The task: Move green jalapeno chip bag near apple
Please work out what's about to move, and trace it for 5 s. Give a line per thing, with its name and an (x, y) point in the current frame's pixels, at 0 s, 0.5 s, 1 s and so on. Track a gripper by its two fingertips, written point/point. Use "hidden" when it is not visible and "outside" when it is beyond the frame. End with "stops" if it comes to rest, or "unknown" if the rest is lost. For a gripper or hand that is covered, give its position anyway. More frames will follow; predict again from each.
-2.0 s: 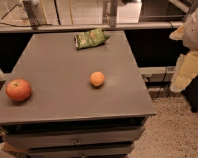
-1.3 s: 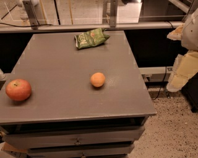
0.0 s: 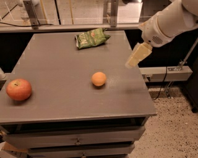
green jalapeno chip bag: (91, 39) (91, 39) (91, 39) (91, 39) (91, 39) (91, 39) (91, 39) (89, 38) (86, 37) (87, 37) (85, 36)
robot gripper: (127, 66)/(139, 27) (119, 62)/(132, 26) (114, 60)/(128, 25) (104, 56)/(119, 27) (96, 51)/(110, 28) (92, 50)/(107, 29) (88, 48)/(103, 30) (89, 43)/(99, 32) (93, 37)/(94, 35) (94, 36)/(96, 35) (92, 33)/(94, 32)

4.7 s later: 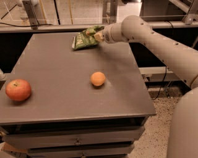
green jalapeno chip bag: (88, 37) (84, 35) (79, 33) (75, 32) (70, 36) (58, 46) (50, 56) (46, 66) (44, 72) (42, 74) (40, 76)
red apple: (19, 90) (19, 90) (19, 90) (19, 90) (19, 90) (19, 90) (19, 90) (19, 90) (19, 90) (15, 91) (12, 93)
robot gripper: (94, 36)/(96, 34) (91, 32)/(93, 31) (87, 30)/(88, 28) (83, 28)/(84, 27) (80, 32)/(81, 30) (68, 40)/(70, 37) (60, 48)/(62, 46) (55, 57)/(57, 54) (54, 63)/(55, 60) (52, 65)/(54, 62) (51, 68)/(53, 64)

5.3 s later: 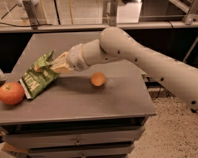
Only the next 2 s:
robot gripper: (50, 68)/(52, 64) (48, 74)/(52, 61) (51, 84)/(56, 51) (59, 78)/(68, 41) (68, 64)/(84, 33)

